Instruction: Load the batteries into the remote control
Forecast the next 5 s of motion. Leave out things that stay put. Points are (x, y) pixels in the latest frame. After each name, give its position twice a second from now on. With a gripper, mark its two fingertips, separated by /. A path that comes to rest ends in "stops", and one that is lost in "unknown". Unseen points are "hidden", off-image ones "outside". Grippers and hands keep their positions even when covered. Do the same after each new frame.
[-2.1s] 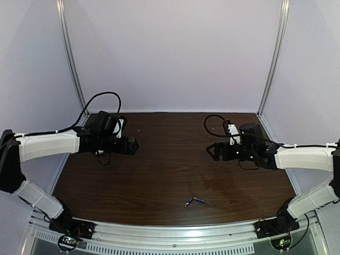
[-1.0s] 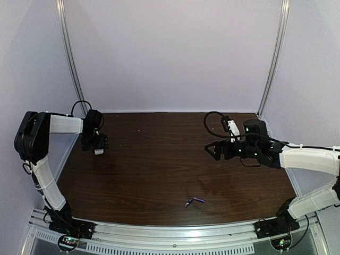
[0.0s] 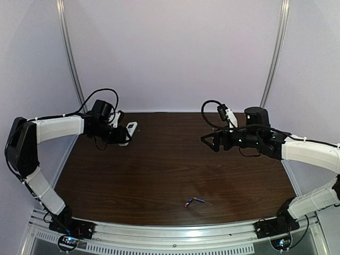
white remote control: (128, 134) (158, 146) (170, 184) (172, 190) (172, 192) (173, 193) (179, 184) (186, 156) (176, 160) (174, 160) (173, 160)
white battery cover: hidden hidden hidden hidden hidden (167, 200) (172, 191) (176, 161) (168, 163) (166, 162) (165, 162)
robot's left gripper: (122, 140)/(131, 140) (150, 149)/(150, 152) (163, 194)/(157, 198) (165, 196)/(157, 199) (166, 198)/(158, 199) (166, 199)/(157, 199) (163, 164)/(151, 176) (141, 131)/(150, 154) (150, 141)/(157, 169) (157, 155)/(160, 177) (159, 158)/(161, 174)
robot's right gripper: (201, 139)/(214, 132) (204, 148)/(211, 132) (202, 175)/(200, 149) (193, 201)/(189, 174) (188, 198)/(185, 182) (185, 196)/(183, 187) (187, 192)/(187, 184) (193, 154)/(194, 151) (184, 159)/(185, 158) (182, 157)/(183, 158) (180, 159)/(181, 160)

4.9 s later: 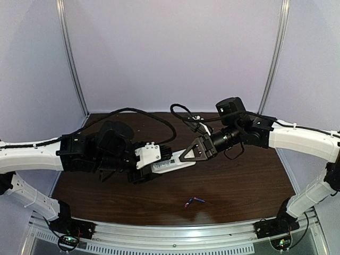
white remote control: (173, 161) (173, 155) (172, 141) (172, 128) (174, 130) (176, 133) (177, 142) (179, 151) (179, 156) (178, 157) (177, 158)
white battery cover: (165, 164) (166, 158) (167, 145) (167, 133) (169, 135) (172, 138) (174, 146) (176, 156) (176, 161) (176, 162) (175, 163)
robot's left gripper: (158, 155)/(161, 175) (159, 155)/(163, 169) (158, 141)/(167, 151) (159, 137)/(169, 147) (160, 139)/(170, 148) (152, 132)/(170, 152) (151, 136)/(160, 166) (160, 148)/(164, 175) (165, 149)/(169, 174) (167, 149)/(171, 172) (168, 149)/(172, 172)
robot's right gripper: (180, 159)/(181, 159) (181, 149)/(185, 153) (186, 122)/(190, 130) (179, 116)/(183, 123) (176, 119)/(178, 122) (178, 120)/(179, 122) (179, 137)/(180, 139) (180, 142)/(181, 143) (178, 144)/(179, 146) (178, 145)/(179, 147) (177, 147)/(178, 149)

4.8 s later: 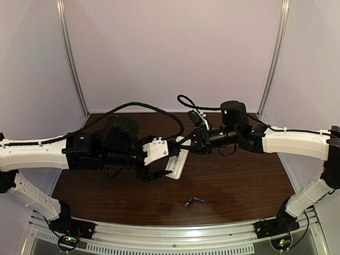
white remote control: (178, 158) (176, 159) (175, 159) (177, 162) (178, 164) (178, 164) (178, 165) (177, 164) (176, 165) stops
white battery cover: (175, 163) (174, 164) (173, 164) (175, 167) (175, 168) (175, 169) (175, 169) (175, 168) (173, 170) hidden hidden
robot's left gripper: (167, 149)/(171, 172) (169, 149)/(171, 172) (168, 151)/(170, 171) (165, 139)/(170, 161) (169, 153)/(170, 176) (171, 155)/(172, 178) (173, 156)/(173, 178) (173, 154)/(173, 175) (168, 137)/(171, 158) (173, 156)/(171, 179) (174, 159)/(172, 180)
robot's right gripper: (177, 146)/(178, 148) (176, 147)/(177, 149) (174, 148)/(176, 150) (177, 151)/(178, 153) (177, 153)/(179, 155) (177, 154)/(178, 156) (177, 154)/(178, 156) (176, 153)/(178, 155) (175, 154)/(176, 157) stops

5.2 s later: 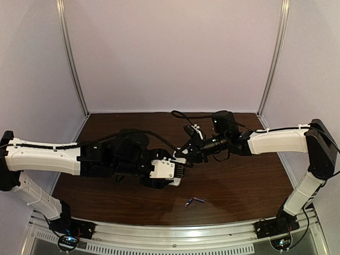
white remote control: (177, 167) (175, 165) (174, 165) (174, 162) (177, 158) (177, 147) (180, 145) (180, 145) (182, 145) (198, 148) (206, 150)
white battery cover: hidden hidden (171, 169) hidden (174, 162) (173, 150) (175, 147) (175, 146) (174, 144) (161, 155) (157, 170)
robot's left gripper: (174, 159)/(172, 180) (172, 157)/(170, 177) (170, 153)/(169, 172) (172, 152)/(172, 172) (167, 148)/(169, 171) (163, 130)/(173, 142) (168, 146)/(176, 155) (168, 146)/(174, 152) (168, 145)/(172, 150) (156, 153)/(159, 156) (151, 178)/(155, 180)
robot's right gripper: (175, 156)/(177, 158) (174, 155)/(175, 157) (173, 154)/(174, 156) (173, 150)/(174, 153) (177, 146)/(178, 149) (181, 136)/(182, 139) (182, 135)/(183, 138) (182, 134)/(183, 137) (185, 134)/(186, 137) (202, 139)/(203, 141) (211, 138)/(212, 141)

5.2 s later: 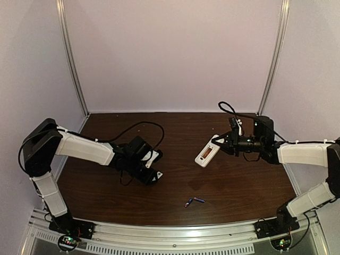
white remote control: (209, 151) (213, 153) (219, 155) (226, 157) (231, 159) stops
purple battery: (189, 202) (189, 202) (189, 202) (189, 202) hidden hidden hidden hidden hidden (167, 189) (167, 189)
robot's left gripper: (151, 177)/(157, 181) (149, 167)/(159, 174) (175, 191)/(181, 198) (186, 189)/(193, 197) (196, 191)/(198, 202) (185, 197)/(189, 207) (185, 197)/(188, 204) (177, 200)/(178, 202) (163, 190)/(162, 196) (160, 160)/(162, 176) (152, 164)/(169, 175)
robot's right gripper: (212, 141)/(213, 143) (215, 143)/(216, 145) (224, 150)/(225, 152) (229, 150)/(230, 152) (235, 149)/(237, 151) stops

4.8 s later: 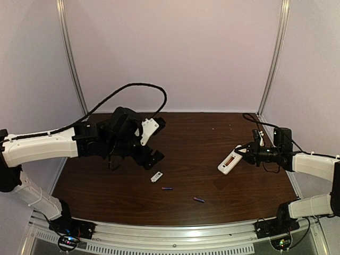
robot's left gripper: (148, 140)/(164, 158) (152, 185)/(169, 191) (164, 194)/(175, 196) (164, 200)/(173, 202) (161, 191)/(171, 192) (165, 186)/(175, 188) (169, 182)/(177, 187) (169, 181)/(172, 189) (177, 181)/(175, 188) (173, 185)/(169, 193) (172, 188)/(170, 193)

